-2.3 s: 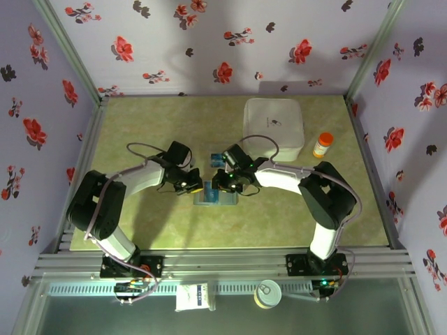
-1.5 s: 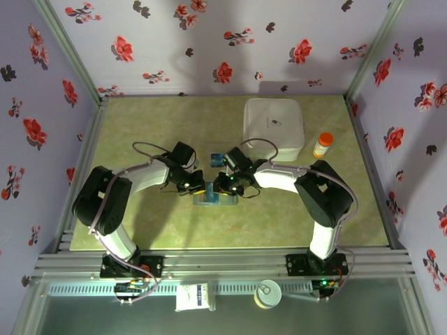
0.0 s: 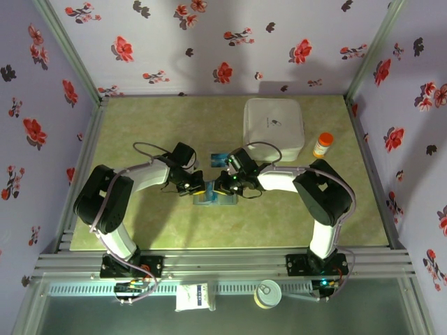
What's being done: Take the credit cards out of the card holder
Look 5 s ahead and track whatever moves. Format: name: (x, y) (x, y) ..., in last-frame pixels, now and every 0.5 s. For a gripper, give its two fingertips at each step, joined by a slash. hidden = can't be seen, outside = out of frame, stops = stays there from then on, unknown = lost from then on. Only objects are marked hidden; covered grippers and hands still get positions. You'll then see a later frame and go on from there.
blue credit card: (211, 191) (214, 191) (221, 188) (228, 185) (233, 174) (227, 155) (224, 153) (223, 156) stops
robot's left gripper: (203, 190)/(203, 190) (203, 190)/(203, 190) (203, 188)/(203, 188) (198, 183)/(198, 183) (193, 185)/(193, 185) (190, 185)/(190, 185) (188, 186)/(188, 186) (187, 186)/(188, 186) (187, 187)/(188, 187) (189, 189)/(190, 189) (194, 197)/(195, 196)
robot's right gripper: (213, 188)/(215, 189) (218, 187)/(219, 187) (224, 188)/(225, 188) (229, 180)/(229, 180) (234, 170)/(234, 170) (227, 151)/(228, 151) (222, 147)/(222, 146) (222, 153)/(222, 152) (223, 150)/(223, 148) (215, 152)/(217, 150) (213, 166)/(215, 165)

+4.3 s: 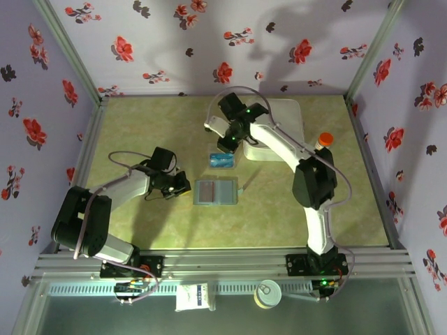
robot's left gripper: (188, 188)/(189, 188) (192, 192)/(193, 192) (196, 198)/(196, 198) (196, 192)/(196, 191) (197, 191)/(197, 191) (196, 193)/(196, 193) (195, 192)/(195, 192) (195, 192)/(195, 192) (194, 192)/(194, 192) (193, 193)/(193, 193) (194, 187)/(197, 185)
robot's right gripper: (221, 147)/(222, 145) (212, 164)/(215, 163) (214, 170)/(217, 169) (215, 178)/(217, 178) (207, 182)/(211, 183) (205, 185)/(209, 186) (205, 187)/(209, 188) (207, 189)/(211, 190) (209, 189)/(213, 190) stops

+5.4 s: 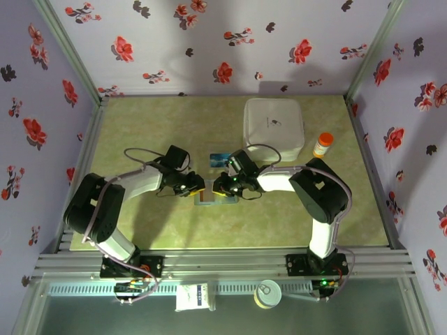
robot's left gripper: (199, 189)/(203, 187) (201, 188)/(206, 185) (204, 187)/(208, 186) (207, 184)/(210, 183) (215, 179)/(219, 177) (225, 184)/(231, 182) (226, 185)/(233, 183) (226, 181)/(232, 178) (209, 181)/(214, 178) (199, 186)/(201, 185) (198, 190)/(198, 189)
robot's right gripper: (213, 189)/(215, 190) (213, 189)/(215, 190) (213, 188)/(215, 190) (213, 188)/(216, 189) (226, 175)/(229, 176) (235, 177)/(239, 178) (237, 179)/(241, 180) (235, 180)/(239, 182) (221, 182)/(225, 183) (209, 185)/(213, 186) (208, 187)/(213, 188)

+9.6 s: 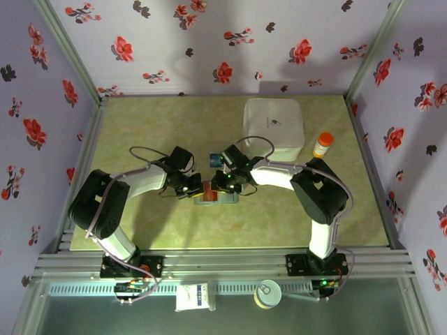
red credit card: (210, 191) (210, 191) (210, 191) (210, 191) (210, 190) (214, 189) (221, 189) (225, 183) (231, 174) (230, 161) (224, 150)
robot's left gripper: (202, 191)/(202, 191) (202, 191)/(202, 191) (202, 191)/(202, 191) (202, 191)/(202, 191) (202, 191)/(202, 191) (202, 191)/(202, 191) (202, 191)/(202, 191) (202, 187)/(203, 186) (197, 183)/(198, 182) (191, 187)/(192, 187) (186, 190)/(187, 189)
robot's right gripper: (212, 187)/(217, 188) (212, 188)/(217, 189) (213, 188)/(217, 189) (212, 188)/(215, 189) (212, 186)/(213, 187) (217, 185)/(218, 185) (223, 186)/(223, 186) (227, 178)/(227, 178) (233, 171)/(233, 171) (228, 159)/(228, 159) (223, 144)/(223, 144)

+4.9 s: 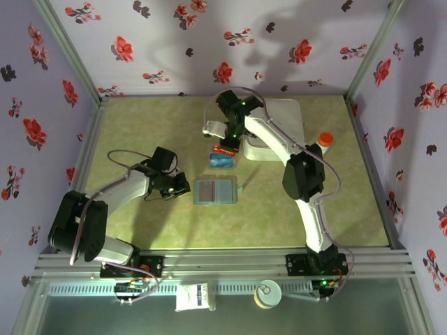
robot's right gripper: (224, 147)/(224, 147) (222, 142)/(222, 141) (222, 145)/(222, 143) (222, 134)/(223, 132) (224, 140)/(225, 137) (220, 145)/(223, 142) (217, 170)/(218, 169) (211, 178)/(212, 179) (206, 185)/(210, 186) (204, 187)/(208, 188) (205, 189)/(209, 190)

